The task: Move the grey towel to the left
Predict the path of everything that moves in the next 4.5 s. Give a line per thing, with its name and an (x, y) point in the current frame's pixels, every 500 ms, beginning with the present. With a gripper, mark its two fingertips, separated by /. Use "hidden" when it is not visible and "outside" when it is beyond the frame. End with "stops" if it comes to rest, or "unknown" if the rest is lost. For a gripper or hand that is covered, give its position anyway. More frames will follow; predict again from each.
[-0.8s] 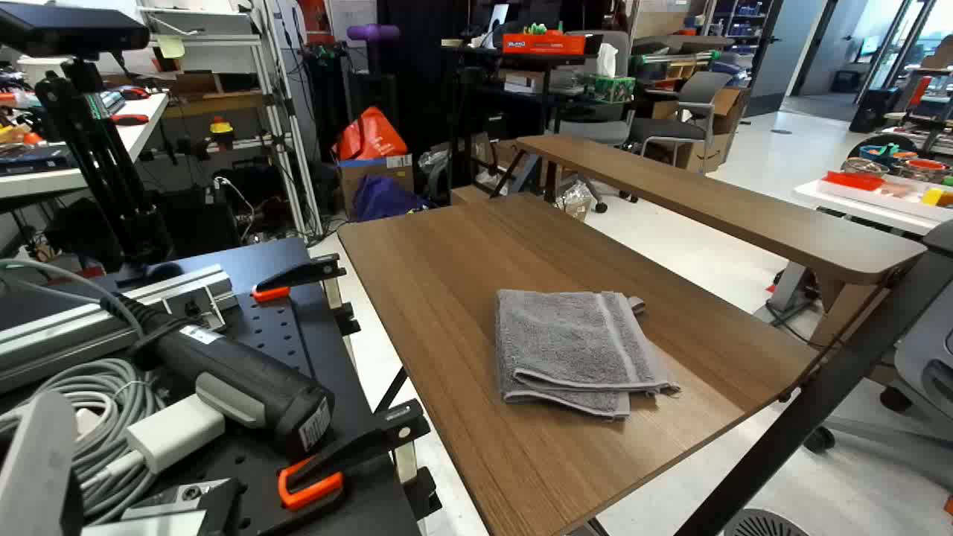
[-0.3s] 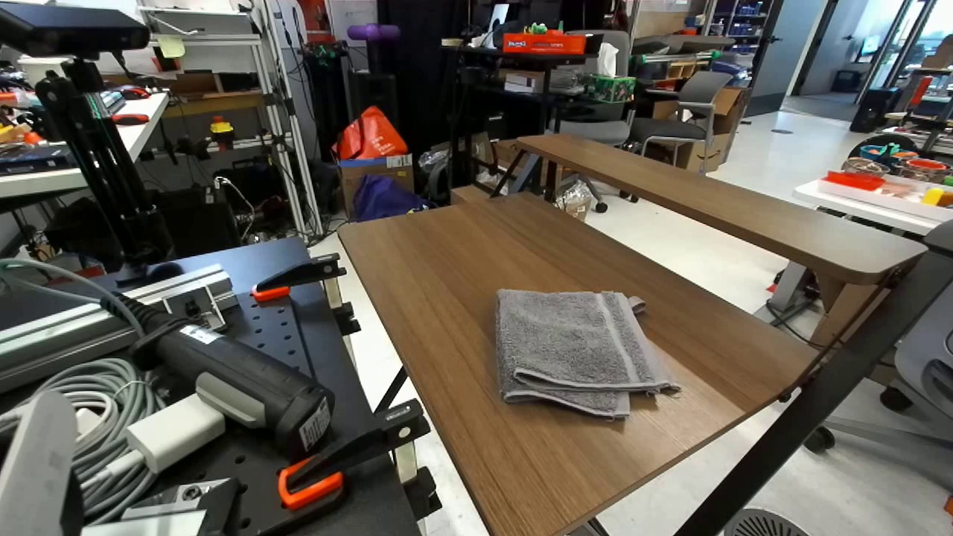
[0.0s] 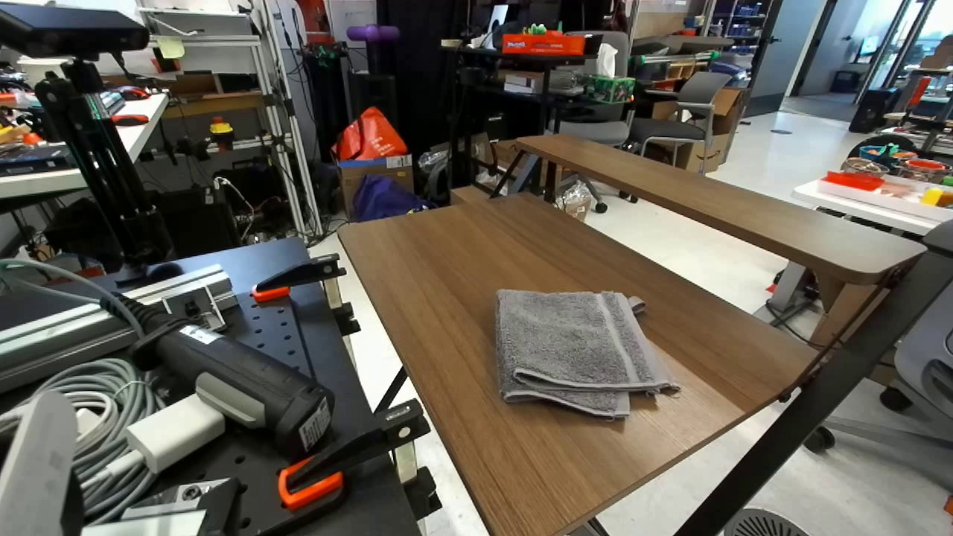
grey towel: (578, 351) (578, 351) (578, 351) (578, 351) (578, 351) (578, 351) (572, 328) (564, 304) (540, 279) (515, 255)
gripper: outside (440, 122)/(466, 99) (487, 251)/(530, 205) (535, 282)/(577, 237) (537, 310)/(581, 267) (533, 357)/(576, 316) (535, 368)/(573, 332) (534, 324)/(560, 294) (513, 290)/(530, 264) (498, 275)/(512, 253)

